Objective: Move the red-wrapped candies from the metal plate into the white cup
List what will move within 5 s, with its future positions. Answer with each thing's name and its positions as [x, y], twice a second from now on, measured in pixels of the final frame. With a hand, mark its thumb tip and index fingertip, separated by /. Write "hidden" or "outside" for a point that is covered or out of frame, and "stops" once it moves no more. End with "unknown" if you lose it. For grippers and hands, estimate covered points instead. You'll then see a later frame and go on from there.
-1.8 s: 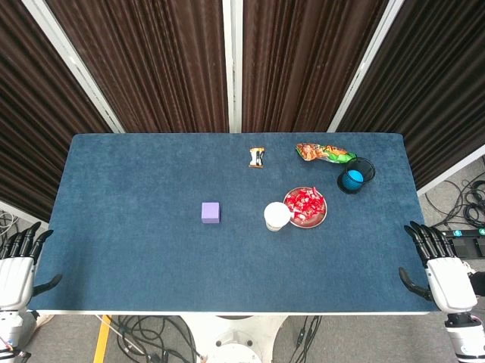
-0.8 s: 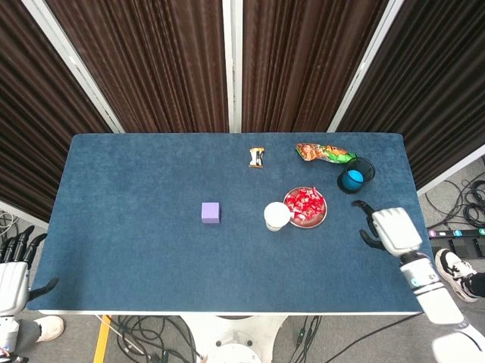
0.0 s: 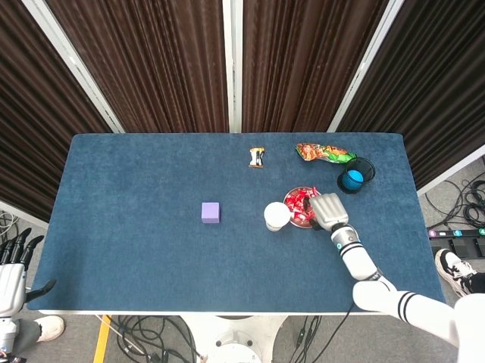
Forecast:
red-wrapped candy: [301, 217] [301, 217] [302, 215] [302, 209] [287, 215] [275, 221] stops
right robot hand: [310, 220]/[305, 209] [307, 220]/[303, 211] [305, 219]/[301, 211] [303, 214]/[300, 205] [292, 216]/[287, 204] [293, 214]/[285, 197] [313, 214]/[307, 201] [322, 214]/[317, 204] stops

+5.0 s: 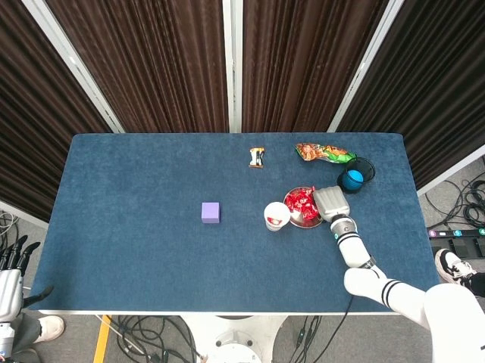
red-wrapped candy: [315, 210] [314, 207] [306, 206] [287, 211] [277, 215] stops
red-wrapped candy: [306, 212] [306, 212] [305, 213] hidden hidden [305, 213] [305, 213] [302, 213] [303, 210] [292, 211] [281, 215]
right robot hand: [319, 216]/[315, 206] [317, 211]/[313, 202] [309, 210]/[304, 200] [290, 215]/[283, 205] [292, 216]/[286, 206] [317, 213]/[313, 200] [313, 218]/[310, 208] [307, 217]/[303, 207] [307, 213]/[304, 205] [296, 213]/[291, 204] [287, 214]/[279, 204]

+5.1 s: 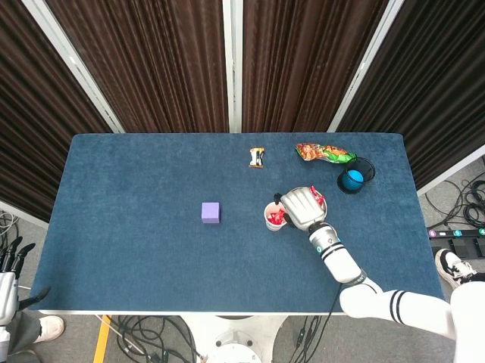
red-wrapped candy: hidden [296, 207] [296, 207] [294, 207] [295, 205] [294, 203] [281, 209] [279, 214] stops
right robot hand: [285, 215]/[277, 203] [304, 212]/[299, 197] [302, 215]/[298, 203] [299, 213]/[295, 204] [300, 209]/[295, 201] [298, 207]/[293, 198] [286, 212]/[278, 203] [296, 206]/[286, 188] [304, 209]/[296, 193] [293, 209]/[288, 199] [293, 209]/[289, 200]

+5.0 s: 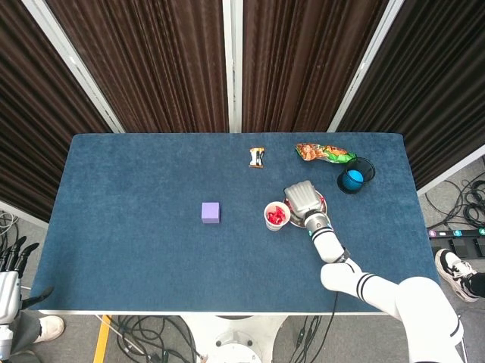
red-wrapped candy: [289, 204] [290, 200] [283, 209] [278, 216] stops
red-wrapped candy: hidden hidden hidden hidden [303, 203] [303, 203] [303, 203] [300, 203] [286, 210] [279, 214] [279, 214]
right robot hand: [293, 209]/[289, 200] [294, 205]/[289, 197] [288, 213]/[281, 204] [288, 212]/[278, 195] [312, 209]/[303, 188] [309, 211]/[304, 194] [307, 208]/[303, 197] [304, 207]/[300, 198] [289, 214]/[284, 206] [288, 212]/[278, 195] [306, 203]/[299, 189]

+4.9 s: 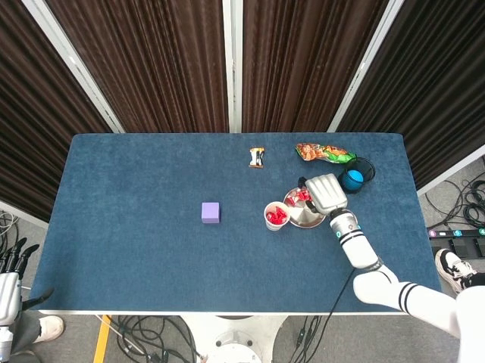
red-wrapped candy: [296, 199] [296, 199] [295, 200] [293, 201] [290, 202] [281, 212] [277, 215] stops
right robot hand: [307, 202]/[300, 188] [303, 206]/[297, 192] [300, 206]/[295, 195] [297, 205]/[293, 196] [292, 206]/[288, 198] [288, 211]/[281, 198] [307, 207]/[299, 190] [324, 207]/[319, 189] [317, 207]/[312, 193] [315, 206]/[311, 196] [312, 202]/[309, 194]

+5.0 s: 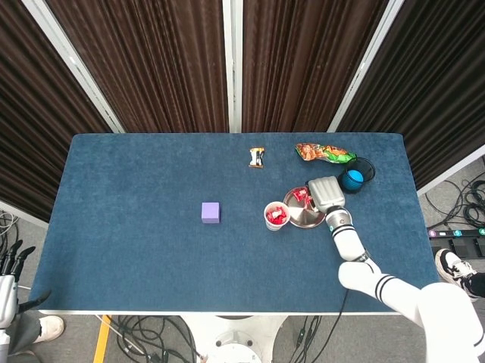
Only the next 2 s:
red-wrapped candy: [308, 199] [290, 203] [275, 215] stops
left robot hand: [50, 290]/[35, 247] [52, 289]/[36, 246] [51, 290]/[36, 247] [50, 289]/[34, 246] [55, 284]/[42, 240]
right robot hand: [312, 202]/[309, 194] [293, 206]/[287, 199] [278, 219]/[271, 211] [300, 209]/[290, 193] [383, 241]/[386, 201]

